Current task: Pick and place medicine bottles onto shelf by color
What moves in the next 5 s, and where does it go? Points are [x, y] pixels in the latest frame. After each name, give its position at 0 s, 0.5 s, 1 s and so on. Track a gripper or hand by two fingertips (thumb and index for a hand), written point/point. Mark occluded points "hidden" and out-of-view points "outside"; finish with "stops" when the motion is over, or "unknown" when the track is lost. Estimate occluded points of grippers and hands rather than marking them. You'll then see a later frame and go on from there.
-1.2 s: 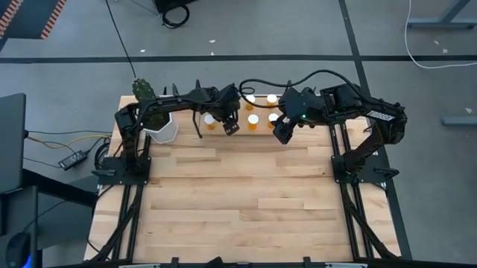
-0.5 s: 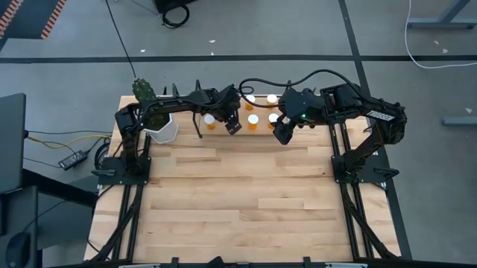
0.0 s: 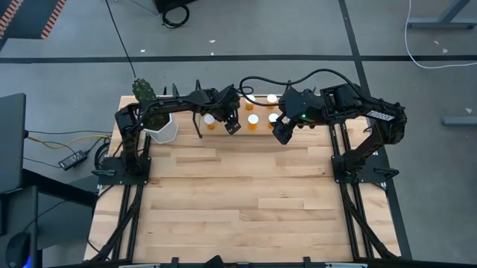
robot's left gripper: [229, 115]/[235, 124] [227, 115]/[235, 125] [229, 116]/[238, 124] [239, 134]/[239, 135] [222, 155]/[222, 155] [203, 147]/[203, 147] [192, 144]/[192, 144] [194, 148]/[194, 148] stops
robot's right gripper: [271, 124]/[282, 110] [271, 125]/[282, 111] [274, 118]/[283, 103] [283, 120]/[288, 113] [287, 136]/[287, 136] [285, 133]/[285, 133] [286, 136]/[286, 136] [288, 136]/[288, 136] [287, 140]/[287, 140] [285, 144]/[285, 143] [284, 146]/[284, 146]

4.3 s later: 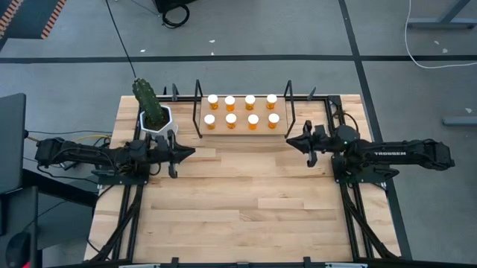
human hand: outside outside outside outside [1, 225]/[20, 222] [8, 234]/[27, 229] [8, 239]/[28, 232] stops

